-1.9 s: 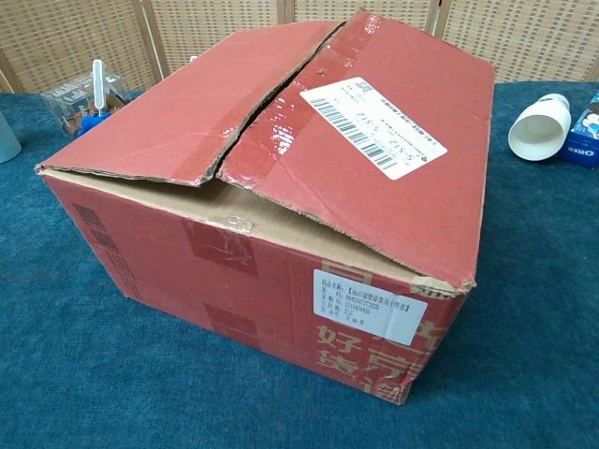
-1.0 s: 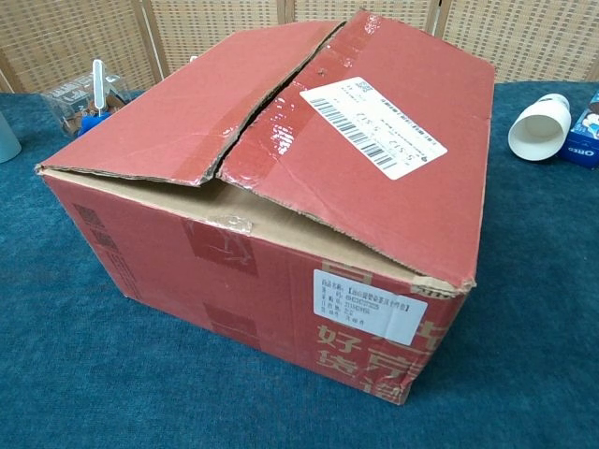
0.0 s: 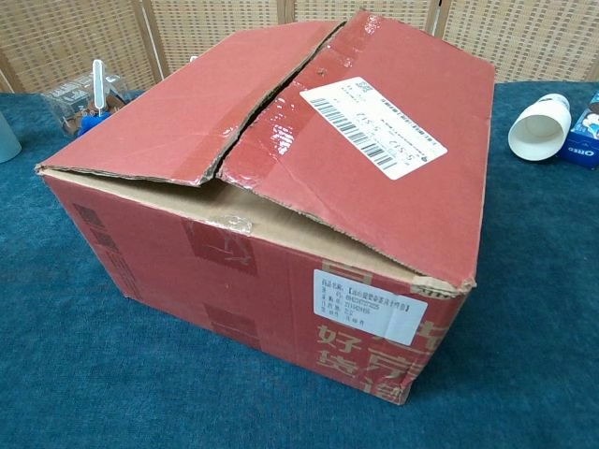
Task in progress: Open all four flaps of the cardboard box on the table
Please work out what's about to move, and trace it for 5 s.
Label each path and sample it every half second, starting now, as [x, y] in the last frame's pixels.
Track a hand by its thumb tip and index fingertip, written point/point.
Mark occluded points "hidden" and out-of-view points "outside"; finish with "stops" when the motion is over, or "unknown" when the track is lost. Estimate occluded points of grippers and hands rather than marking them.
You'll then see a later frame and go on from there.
right robot hand: outside outside [554, 216]/[337, 7] [470, 229]/[255, 37] [382, 241]/[169, 56] [310, 249]/[101, 66] [256, 249]/[61, 81] [220, 238]/[43, 103] [210, 222]/[46, 113] [215, 223]/[48, 119] [229, 230]/[58, 126]

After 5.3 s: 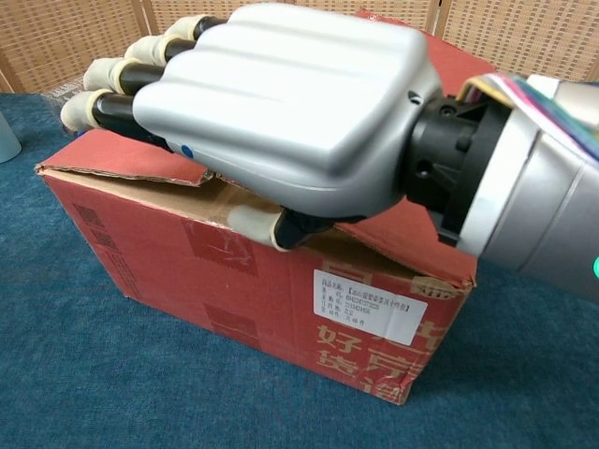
red cardboard box: [279, 198] [279, 198] [280, 198] [284, 198] [286, 198] [286, 198] [286, 198] [291, 195] [294, 191] stops
right robot hand: [229, 217]/[67, 125] [239, 171]/[81, 90] [270, 125]/[112, 47] [335, 82]/[189, 13] [381, 56]/[248, 0] [408, 58]/[272, 0] [425, 62]/[282, 0] [464, 86]/[331, 34] [501, 97]/[375, 53] [518, 81]/[385, 36] [549, 64]/[428, 10]

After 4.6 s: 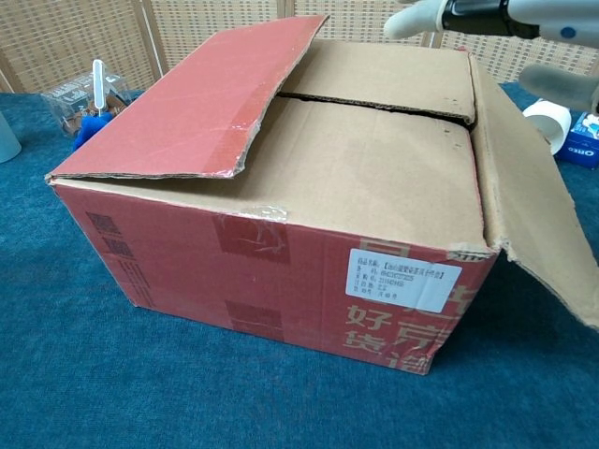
right robot hand: [520, 77]/[386, 31] [556, 61]/[439, 5] outside outside outside outside outside outside outside outside outside
left robot hand: outside outside outside outside [90, 68]/[201, 0] [159, 113]/[286, 25] [258, 181]/[363, 109] [307, 211]/[386, 147] [332, 223]/[385, 163] [311, 196]/[342, 143] [275, 138]/[293, 89]

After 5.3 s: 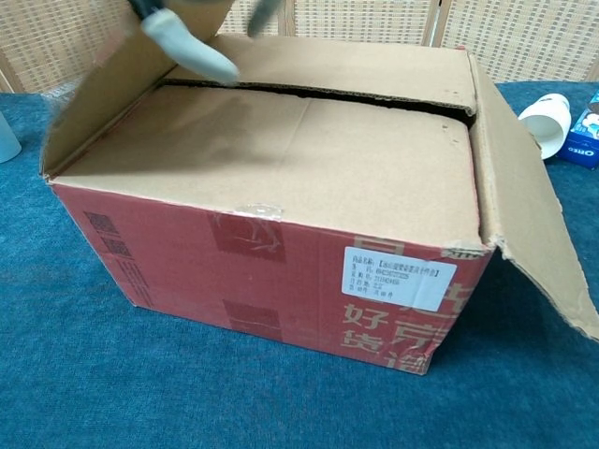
left robot hand: [235, 78]/[253, 34] [154, 33]/[178, 0] outside [0, 96]/[4, 65] [30, 81]/[56, 28] [129, 80]/[179, 0] [212, 95]/[272, 0] [248, 94]/[306, 0] [267, 77]/[319, 0] [279, 27]/[329, 0] outside

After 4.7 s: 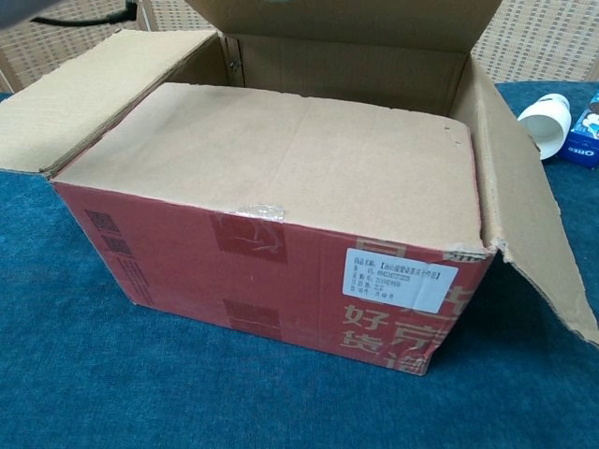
left robot hand: [284, 0]/[332, 0] outside outside outside outside outside outside [250, 40]/[287, 3] [258, 66]/[291, 38] [279, 103]/[311, 77] [275, 109]/[302, 87]

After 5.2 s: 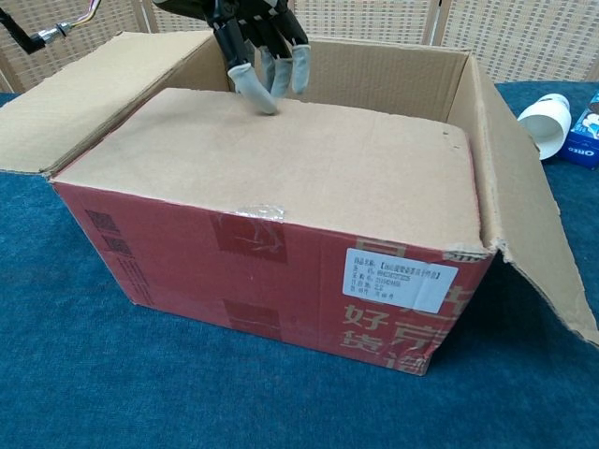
left robot hand: [273, 111]/[299, 92] [263, 104]/[275, 91] [270, 83]/[260, 86] [287, 68]/[259, 88] [301, 61]/[261, 88] [311, 72]/[268, 95] [324, 66]/[280, 93] [328, 0]/[292, 58] outside outside outside

